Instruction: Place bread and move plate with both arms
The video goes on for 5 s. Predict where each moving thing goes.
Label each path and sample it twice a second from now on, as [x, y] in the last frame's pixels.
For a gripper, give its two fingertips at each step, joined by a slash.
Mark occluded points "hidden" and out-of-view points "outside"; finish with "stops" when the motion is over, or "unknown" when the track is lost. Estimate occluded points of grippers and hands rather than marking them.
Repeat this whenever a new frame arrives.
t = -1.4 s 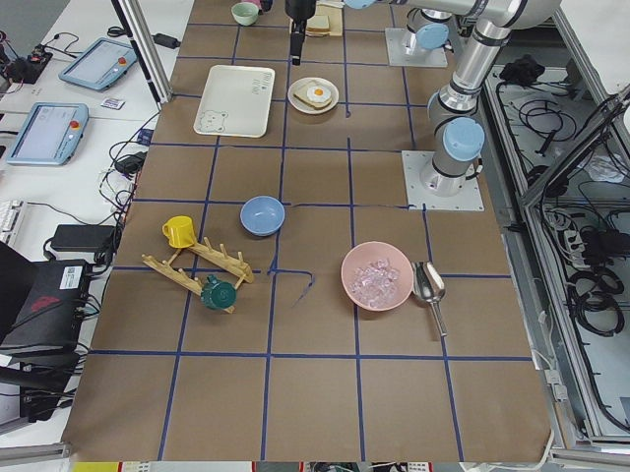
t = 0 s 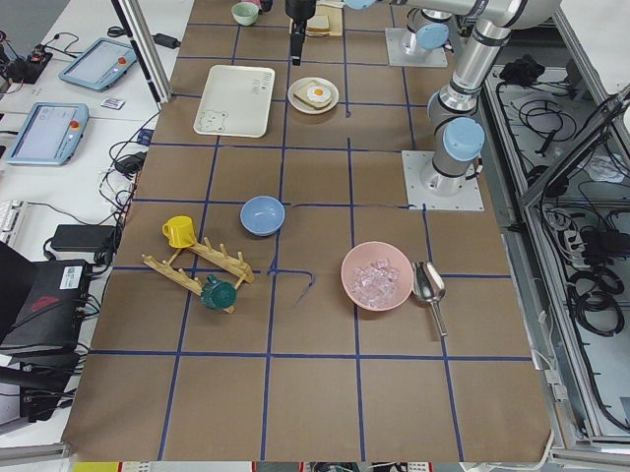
robot's right gripper: outside outside outside outside outside outside outside [304, 18]/[308, 11] [306, 24]/[309, 17] [306, 29]/[310, 22] [307, 32]/[310, 24]

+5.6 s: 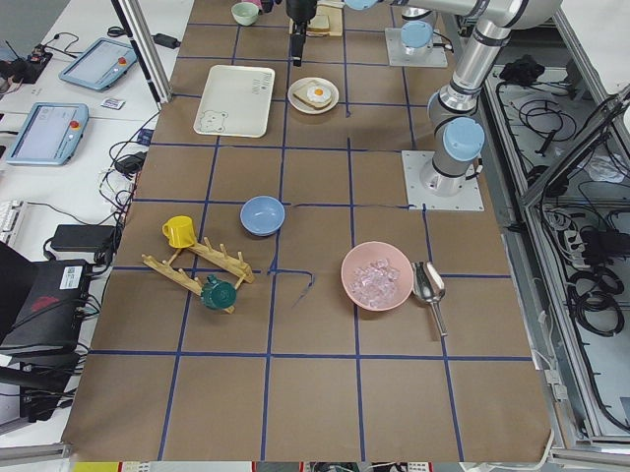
plain bread slice: [317, 24] [317, 24] [315, 22] [313, 20] [314, 24] [318, 40] [323, 56] [322, 66] [320, 74] [318, 81] [316, 87]
robot's right gripper: [306, 32]/[309, 25] [305, 33]/[309, 27] [306, 31]/[307, 30] [303, 23]/[303, 22] [302, 12]/[303, 11] [303, 28]/[304, 27] [311, 51]/[312, 50] [310, 63]/[311, 63] [309, 71]/[310, 71] [307, 75]/[308, 74] [304, 76]/[306, 74]

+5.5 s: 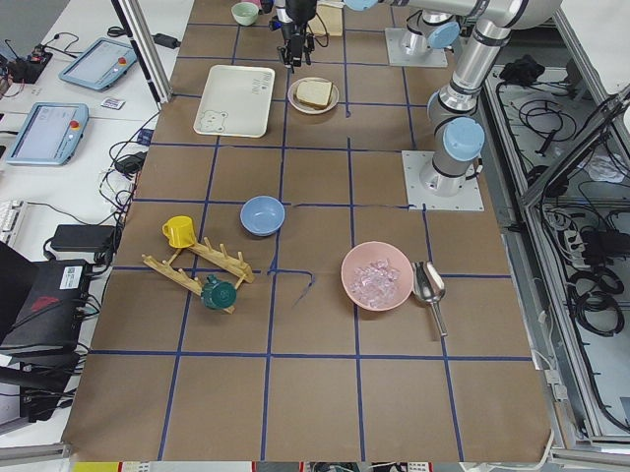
plain bread slice: [314, 92] [314, 92] [314, 92] [314, 92] [314, 92] [314, 92] [314, 93] [313, 93] [311, 93] [306, 91] [300, 91]
round cream plate: [313, 95] [313, 95] [313, 95] [313, 95] [313, 95] [313, 95] [313, 96] [312, 97] [310, 97] [305, 95] [299, 94]
robot's left gripper: [297, 67]/[300, 46] [297, 67]/[300, 46] [295, 68]/[298, 47] [298, 89]/[298, 68] [306, 112]/[302, 94] [318, 118]/[314, 101] [316, 123]/[313, 107] [315, 123]/[313, 113] [313, 119]/[313, 116] [308, 115]/[308, 113] [301, 111]/[301, 110]
robot's right gripper: [294, 74]/[309, 66] [287, 53]/[302, 43] [294, 23]/[303, 10] [303, 1]/outside outside outside outside outside stops

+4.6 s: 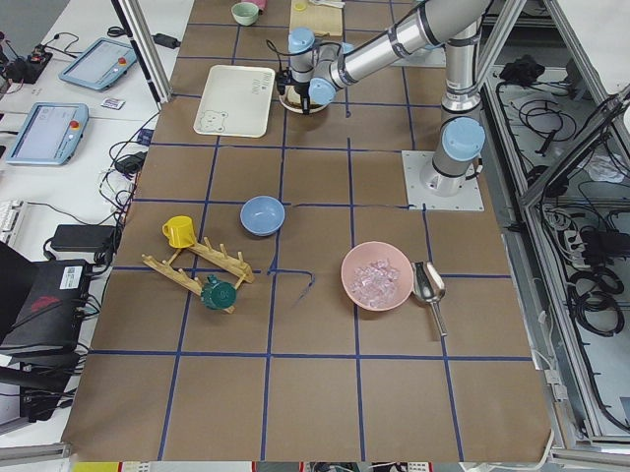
plain bread slice: [305, 90] [298, 91] [292, 91] hidden hidden hidden [235, 95] stops
round cream plate: [304, 94] [297, 94] [284, 95] [257, 95] [240, 97] stops
bread slice with fried egg: [305, 93] hidden hidden hidden hidden hidden [237, 98] stops
robot's left gripper: [306, 114]/[306, 113] [299, 111]/[299, 110] [289, 112]/[289, 111] [262, 110]/[262, 109] [238, 116]/[238, 115] [236, 119]/[236, 118] [237, 117]/[238, 103] [257, 95]/[258, 79] [289, 81]/[291, 57] [314, 78]/[315, 56] [302, 67]/[304, 47]

